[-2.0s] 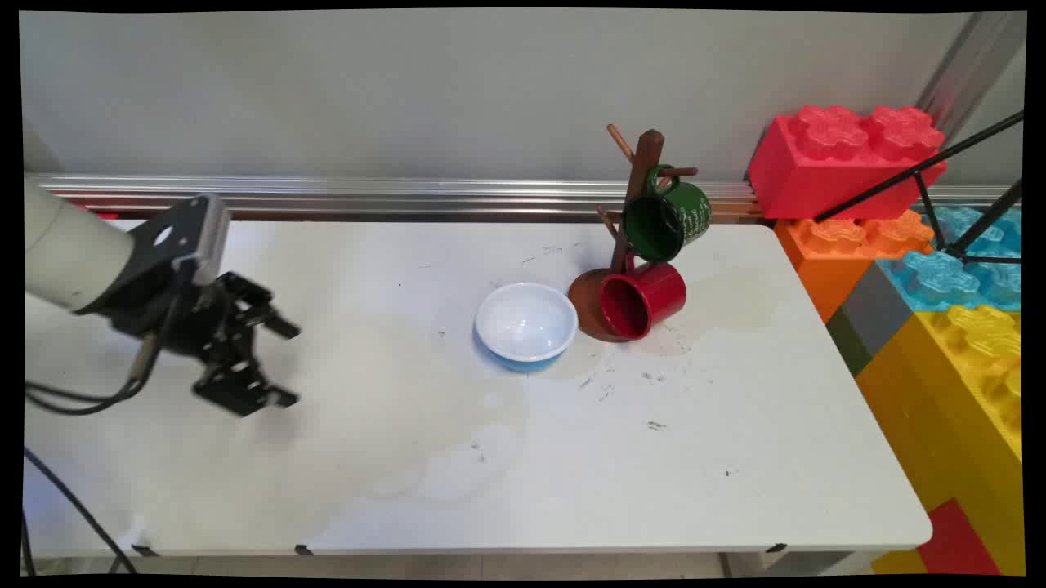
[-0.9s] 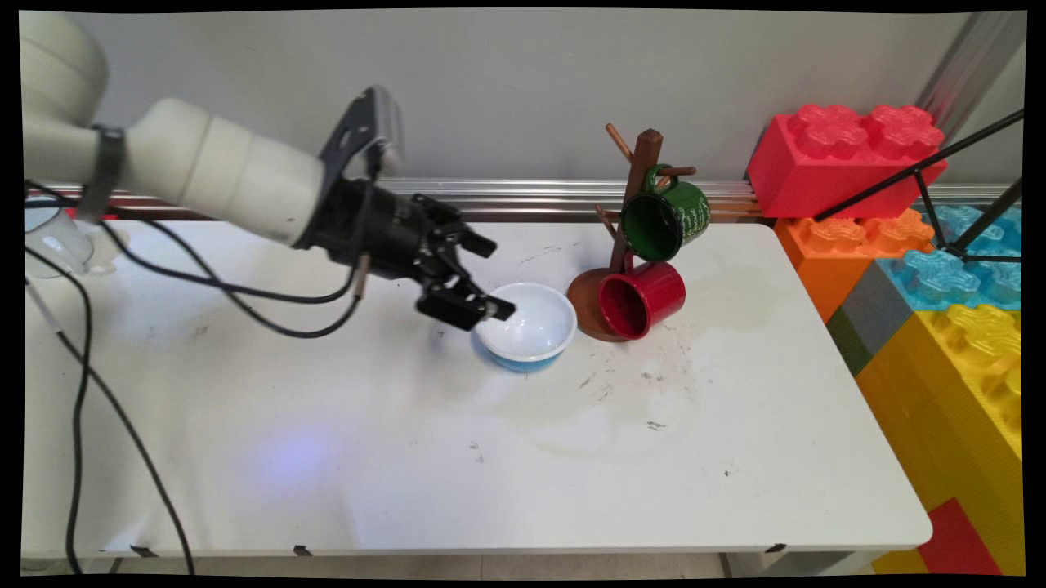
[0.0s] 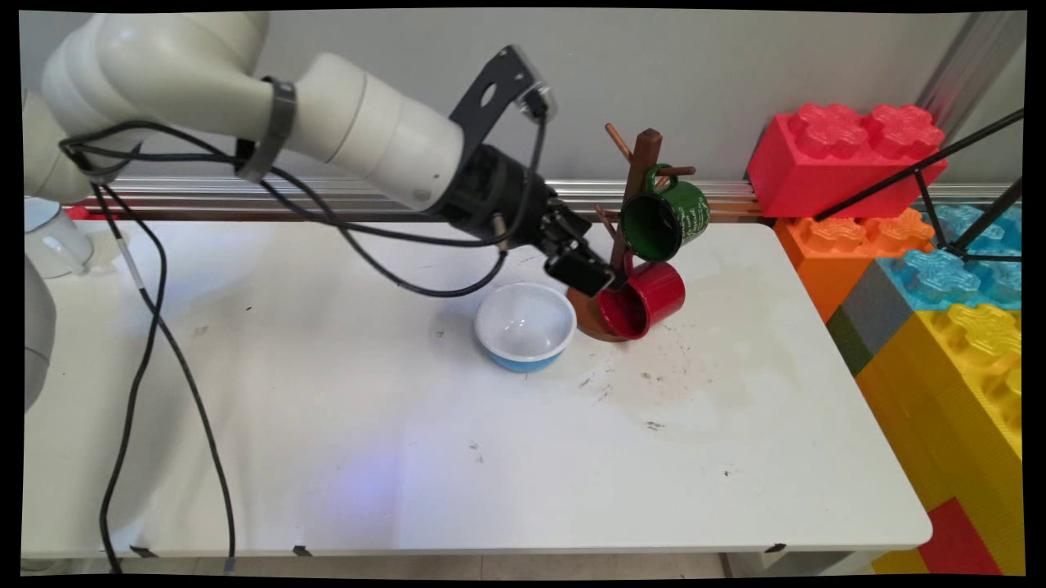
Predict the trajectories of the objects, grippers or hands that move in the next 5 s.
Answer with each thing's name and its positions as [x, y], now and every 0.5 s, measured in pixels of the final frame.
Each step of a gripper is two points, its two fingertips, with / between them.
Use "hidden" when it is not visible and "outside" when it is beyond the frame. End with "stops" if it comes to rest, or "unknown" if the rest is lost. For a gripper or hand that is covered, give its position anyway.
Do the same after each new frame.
black robot gripper: [621, 284]/[592, 232] [655, 276]/[624, 229] [681, 269]/[650, 225] [696, 264]/[664, 220] [711, 258]/[678, 216] [722, 249]/[689, 207] [728, 241]/[697, 200] [733, 235]/[700, 195] [725, 230]/[698, 193] [712, 225]/[694, 195] [709, 227]/[691, 196]

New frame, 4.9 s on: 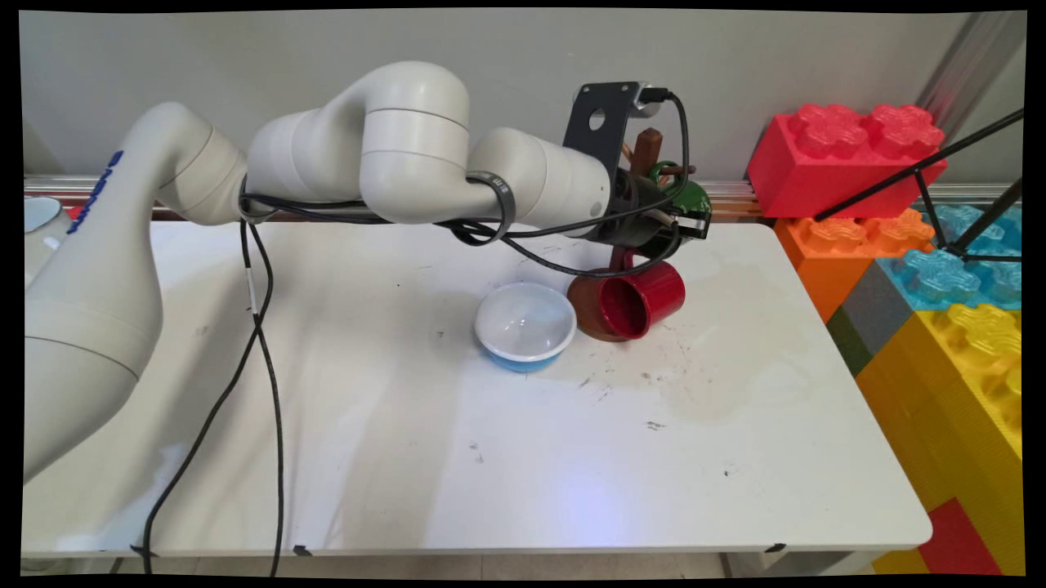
green mug: [668, 217] [682, 216] [714, 214] [753, 224] [767, 243] [761, 262] [745, 279] [727, 297] [691, 316] [655, 335] [616, 352]
black robot gripper: [708, 227]/[690, 196] [721, 225]/[703, 194] [752, 222]/[734, 191] [788, 232]/[770, 202] [798, 257]/[780, 225] [788, 282]/[772, 249] [763, 305]/[752, 272] [738, 328]/[731, 294] [695, 349]/[692, 312] [652, 370]/[653, 330] [607, 388]/[611, 345]

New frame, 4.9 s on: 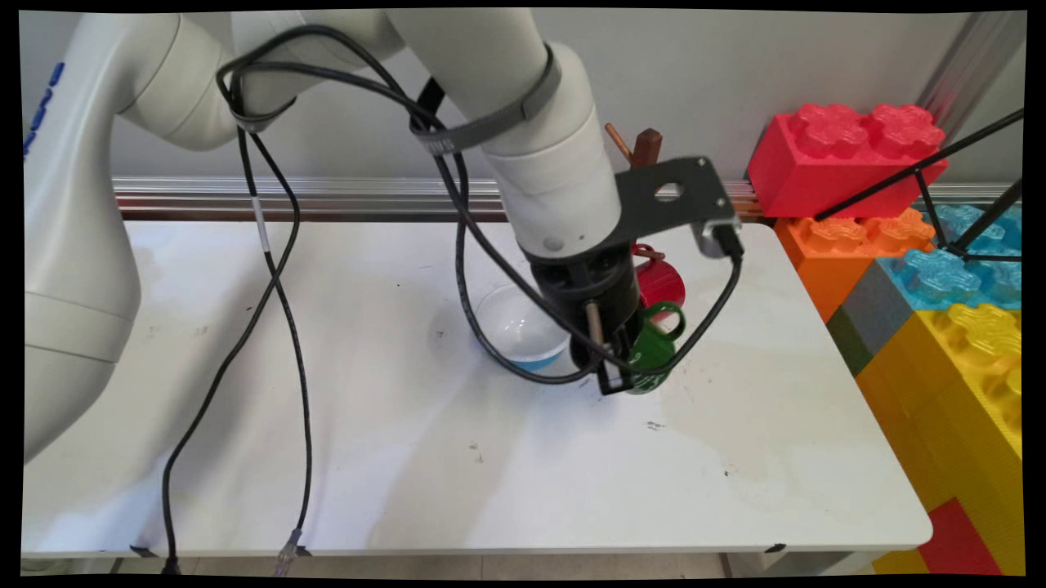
green mug: [629, 350] [580, 359] [527, 364] [469, 364] [425, 364] [399, 366] [394, 373] [398, 379] [402, 385] [404, 390] [407, 393]
black robot gripper: [621, 385]/[624, 343] [568, 395]/[574, 350] [508, 400]/[518, 354] [440, 400]/[454, 352] [390, 399]/[407, 351] [360, 402]/[380, 353] [359, 410]/[378, 360] [366, 418]/[381, 368] [373, 424]/[385, 373] [377, 429]/[387, 379] [380, 432]/[390, 382]

